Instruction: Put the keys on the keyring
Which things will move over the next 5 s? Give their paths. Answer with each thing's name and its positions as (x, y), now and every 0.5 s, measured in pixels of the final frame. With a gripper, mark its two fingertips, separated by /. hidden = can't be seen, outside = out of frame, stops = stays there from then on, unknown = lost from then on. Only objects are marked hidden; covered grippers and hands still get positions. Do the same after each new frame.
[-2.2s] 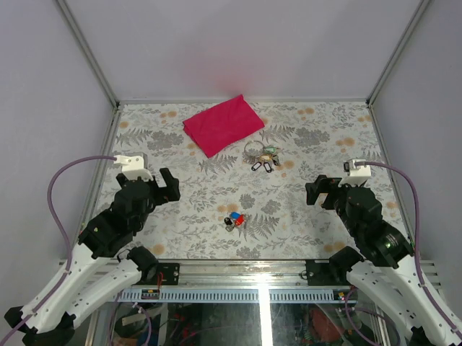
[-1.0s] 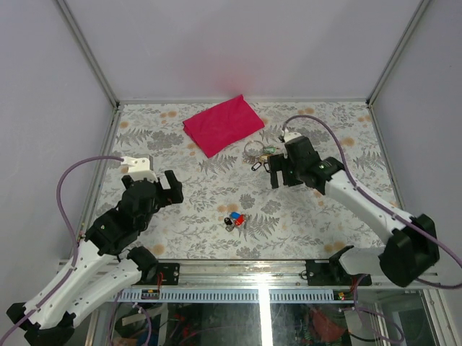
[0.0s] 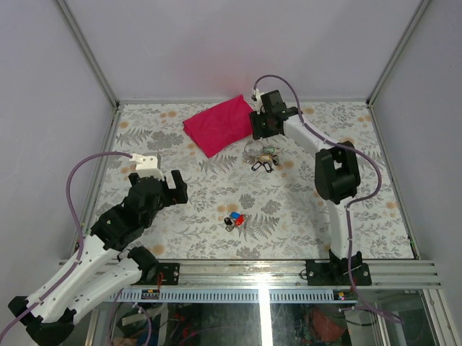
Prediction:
large keyring with tags: (263, 156) (263, 156) (263, 156) (263, 157) (264, 163) (266, 175) (270, 197) stops
robot's left gripper: (158, 185)/(186, 184) (159, 186)/(187, 184) (159, 186)/(187, 184) (160, 186)/(188, 185) (161, 186)/(188, 185) (161, 186)/(188, 185) (163, 185)/(190, 185) (166, 185)/(193, 186) (184, 186)/(207, 190) (204, 188)/(222, 194) (202, 185)/(221, 191)
robot's right gripper: (255, 138)/(264, 135) (258, 141)/(266, 139) (259, 145)/(266, 143) (262, 146)/(266, 145) (264, 148)/(264, 148) (262, 168)/(262, 168) (268, 187)/(268, 187) (262, 181)/(271, 176) (273, 198)/(283, 198) (269, 205)/(277, 207) (249, 206)/(256, 207)

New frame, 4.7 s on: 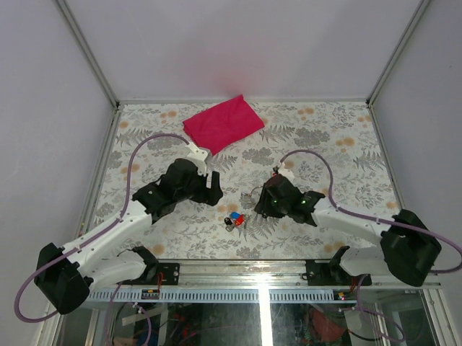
large keyring with tags: (270, 197) (270, 197) (270, 197) (270, 198) (270, 199) (269, 201) (263, 211) (259, 212) (257, 214) (256, 214) (252, 215)
robot's left gripper: (203, 186)/(222, 193) (202, 184)/(220, 190) (201, 184)/(220, 190) (201, 184)/(220, 190) (200, 184)/(220, 190) (205, 178)/(227, 187) (217, 169)/(235, 186) (228, 166)/(240, 194) (241, 178)/(250, 211) (250, 186)/(256, 213) (257, 196)/(260, 214)
robot's right gripper: (256, 209)/(265, 210) (249, 204)/(254, 205) (252, 206)/(256, 207) (252, 208)/(255, 209) (256, 210)/(256, 210) (268, 212)/(268, 212) (270, 206)/(270, 206) (269, 202)/(269, 202) (265, 208)/(265, 208) (263, 209)/(263, 209) (262, 211)/(262, 211)

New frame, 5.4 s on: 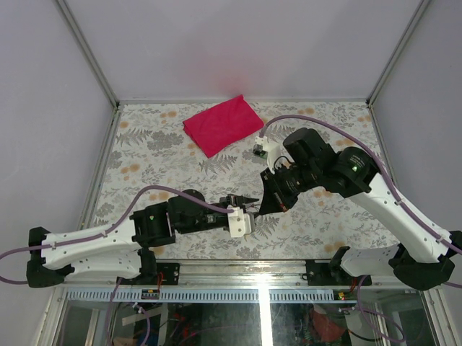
large keyring with tags: (250, 215) (249, 214) (246, 207) (246, 203) stops
robot's left gripper: (260, 201)/(261, 212) (258, 206)/(258, 207) (254, 196)/(254, 197) (252, 190)/(253, 191) (252, 188)/(253, 189) (250, 188)/(251, 189) (241, 180)/(248, 194) (244, 178)/(253, 197) (249, 180)/(254, 190) (250, 181)/(254, 190) (253, 184)/(255, 190)
robot's right gripper: (261, 212)/(261, 212) (261, 211)/(261, 211) (264, 197)/(272, 189) (258, 184)/(266, 178) (256, 185)/(259, 182) (255, 184)/(255, 184) (254, 183)/(254, 183) stops

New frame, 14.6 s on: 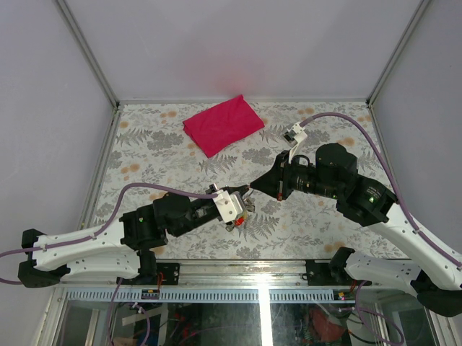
large keyring with tags: (245, 203) (244, 201) (235, 215) (230, 219) (229, 219) (228, 219) (228, 219) (230, 218) (244, 215) (244, 207) (247, 200)
blue-headed key: hidden (237, 216) (236, 210) (236, 207) (236, 207) (237, 206) (237, 206) (237, 206) hidden (261, 210) (261, 210)
red-headed key: (240, 220) (240, 220) (244, 215) (247, 212) (248, 212) (249, 211) (249, 211) (250, 212) (259, 216) (264, 218) (264, 218)
black-headed key: (229, 224) (229, 224) (238, 239) (242, 240) (243, 239) (243, 239) (243, 239) (243, 238) (239, 233) (237, 229) (238, 229)
robot's left gripper: (248, 186)/(248, 186) (245, 184)/(246, 185) (235, 185)/(236, 186) (219, 187)/(220, 189) (220, 194)/(222, 197) (217, 194)/(220, 197) (215, 194)/(217, 197) (214, 193)/(216, 196) (210, 193)/(214, 198) (220, 187)/(228, 199) (229, 184)/(237, 200)
robot's right gripper: (251, 184)/(251, 184) (257, 186)/(263, 181) (266, 193)/(274, 190) (264, 206)/(275, 203) (260, 227)/(271, 226) (257, 226)/(264, 223) (255, 225)/(260, 222) (257, 224)/(257, 224) (256, 212)/(256, 212) (250, 199)/(250, 199) (247, 190)/(247, 190)

